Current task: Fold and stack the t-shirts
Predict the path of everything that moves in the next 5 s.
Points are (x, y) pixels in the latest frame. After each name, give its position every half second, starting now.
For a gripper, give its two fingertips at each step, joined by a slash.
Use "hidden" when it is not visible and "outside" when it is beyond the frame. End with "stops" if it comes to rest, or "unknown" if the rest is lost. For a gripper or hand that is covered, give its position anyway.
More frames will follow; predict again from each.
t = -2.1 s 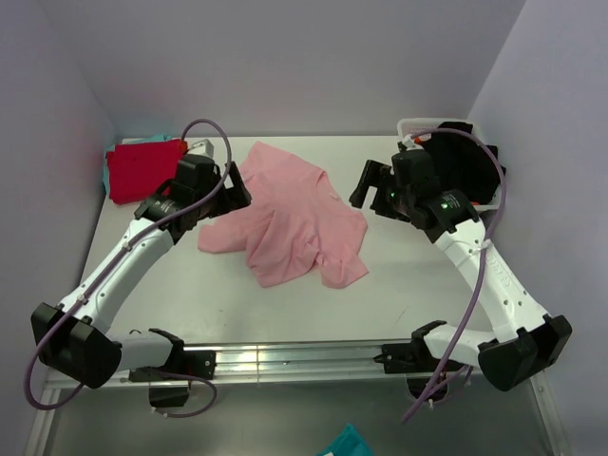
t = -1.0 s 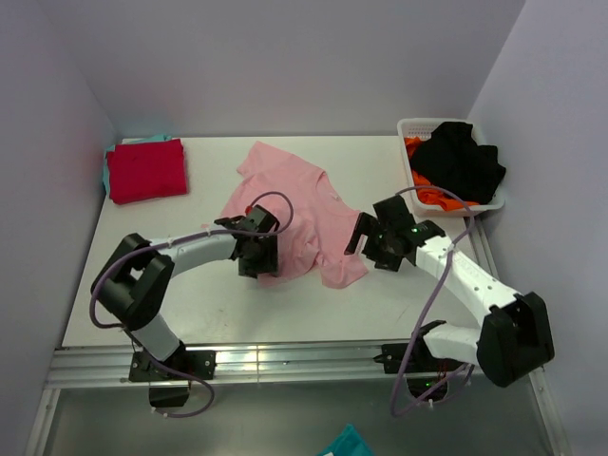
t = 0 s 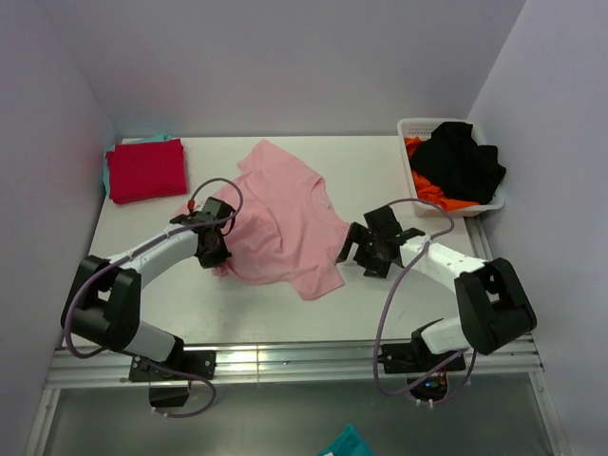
pink t-shirt: (275, 221) (275, 221) (276, 221) (294, 204) (304, 217) (292, 253) (284, 246) (284, 236) stops
robot's left gripper: (219, 264)/(219, 264) (220, 265)/(220, 265) (220, 266)/(220, 266) (203, 187)/(203, 187) (160, 163)/(160, 163) (225, 171)/(225, 171) (210, 169)/(233, 152) (185, 173)/(212, 154) (177, 267)/(202, 245) (170, 284)/(191, 259) (172, 270)/(183, 257)
robot's right gripper: (338, 260)/(363, 273) (322, 259)/(346, 270) (326, 274)/(326, 274) (366, 176)/(366, 176) (460, 180)/(460, 180) (381, 146)/(381, 146) (332, 129)/(357, 143) (344, 146)/(373, 163) (346, 247)/(376, 259) (352, 246)/(383, 258) (356, 249)/(388, 259)

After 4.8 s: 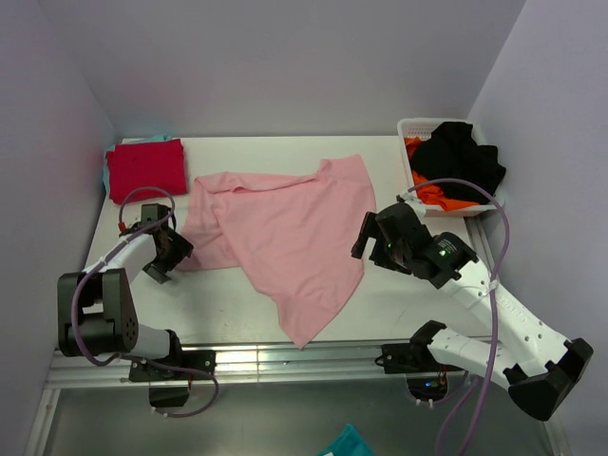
pink t-shirt: (284, 236) (284, 236) (284, 236) (284, 236) (284, 236) (284, 236) (291, 237) (305, 239) (306, 246) (286, 256) (258, 260)
robot's left gripper: (170, 277)/(187, 257) (180, 262)/(180, 262) (181, 262)/(181, 262) (181, 262)/(181, 262) (184, 262)/(184, 262) (186, 262)/(186, 262) (184, 255)/(184, 255) (172, 231)/(172, 231) (176, 211)/(176, 211) (136, 207)/(136, 207) (170, 144)/(170, 144)
robot's right gripper: (354, 249)/(386, 259) (357, 256)/(390, 265) (338, 305)/(366, 310) (302, 328)/(331, 329) (272, 338)/(303, 339) (290, 339)/(296, 339) (308, 328)/(308, 328) (376, 240)/(376, 240) (422, 238)/(422, 238) (480, 212)/(480, 212) (348, 168)/(348, 168)

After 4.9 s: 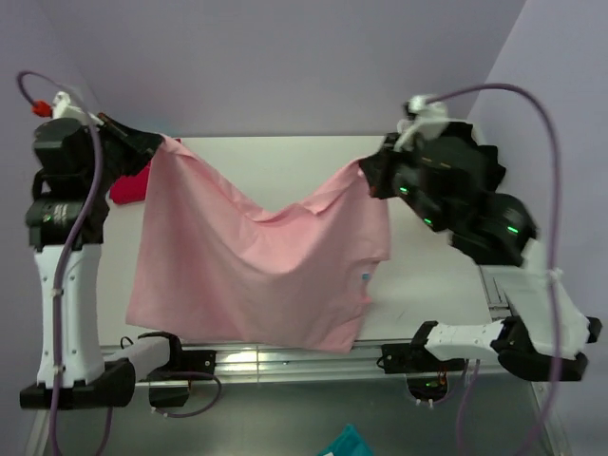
pink t-shirt: (257, 260) (264, 261) (268, 241) (268, 241) (268, 241) (271, 216) (268, 211) (268, 211) (268, 211) (267, 210) (259, 205)
robot's left gripper: (159, 135)/(159, 135) (197, 177)/(197, 177) (179, 149)/(197, 126) (192, 200)/(210, 181) (218, 199)/(232, 187) (211, 176)/(225, 163) (190, 164)/(207, 143) (175, 223)/(196, 200) (169, 242)/(192, 220) stops
robot's right gripper: (363, 159)/(363, 159) (329, 166)/(329, 166) (340, 141)/(368, 149) (339, 205)/(344, 207) (313, 203)/(313, 203) (346, 177)/(346, 177) (352, 155)/(368, 164) (365, 239)/(383, 248) (348, 277)/(370, 287) (345, 277)/(348, 278) (326, 202)/(326, 202)

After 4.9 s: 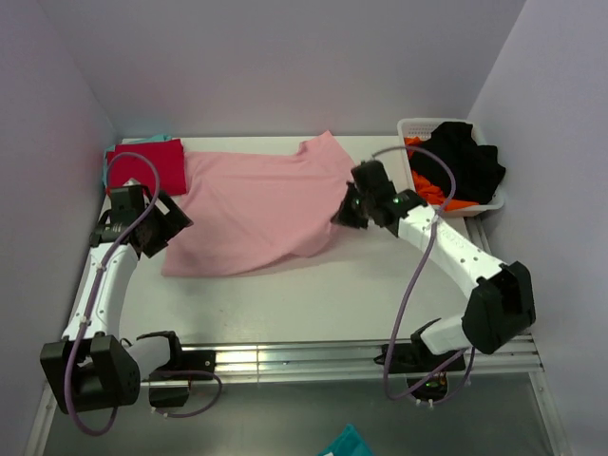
pink t-shirt: (259, 206) (254, 200) (254, 199) (254, 199) (255, 200) (256, 200) (256, 200) (260, 201) (275, 213) (287, 224) (287, 226)
robot's right gripper: (333, 221)/(333, 221) (297, 193)/(323, 203) (295, 187)/(319, 197) (287, 184)/(309, 193) (295, 187)/(316, 196) (301, 191)/(308, 194) (306, 195)/(306, 195) (327, 190)/(327, 190) (363, 271)/(363, 271) (368, 293)/(388, 305) (362, 276)/(387, 291)

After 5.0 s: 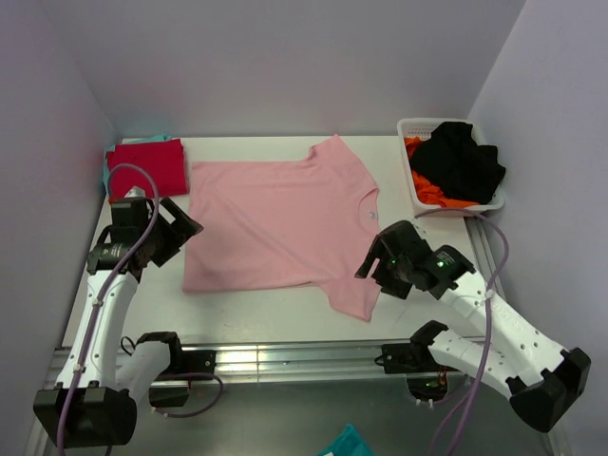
pink t-shirt: (287, 226) (287, 226) (287, 226) (287, 226) (287, 226) (287, 226) (287, 225) (289, 220) (287, 208) (282, 198) (281, 198)
robot's left gripper: (178, 248)/(200, 226) (191, 292)/(210, 269) (199, 298)/(217, 274) (186, 305)/(204, 279) (188, 307)/(204, 284) (184, 294)/(189, 288) (188, 285)/(188, 285) (188, 254)/(188, 254) (188, 219)/(188, 219) (186, 203)/(187, 202) (168, 220)/(184, 196)
robot's right gripper: (357, 275)/(381, 288) (363, 308)/(388, 318) (361, 315)/(383, 325) (359, 312)/(371, 317) (365, 314)/(365, 314) (366, 314)/(366, 314) (370, 313)/(370, 313) (365, 288)/(365, 288) (364, 229)/(364, 229) (351, 194)/(351, 194) (351, 185)/(377, 197)

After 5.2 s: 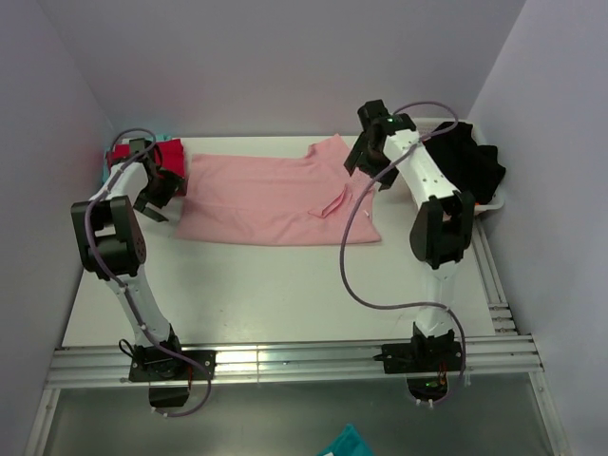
robot's left gripper: (167, 219)/(184, 195) (173, 234)/(190, 209) (175, 232)/(192, 208) (176, 234)/(193, 210) (178, 234)/(195, 211) (179, 231)/(196, 207) (181, 239)/(199, 215) (181, 240)/(200, 216) (178, 228)/(197, 205) (179, 243)/(198, 219) (160, 230)/(180, 205)
robot's right gripper: (353, 176)/(379, 189) (349, 206)/(349, 206) (345, 214)/(345, 214) (334, 205)/(336, 206) (301, 153)/(323, 169) (331, 189)/(331, 189) (326, 214)/(326, 214) (302, 199)/(326, 210) (310, 182)/(335, 194) (359, 221)/(386, 236) (353, 227)/(379, 240)

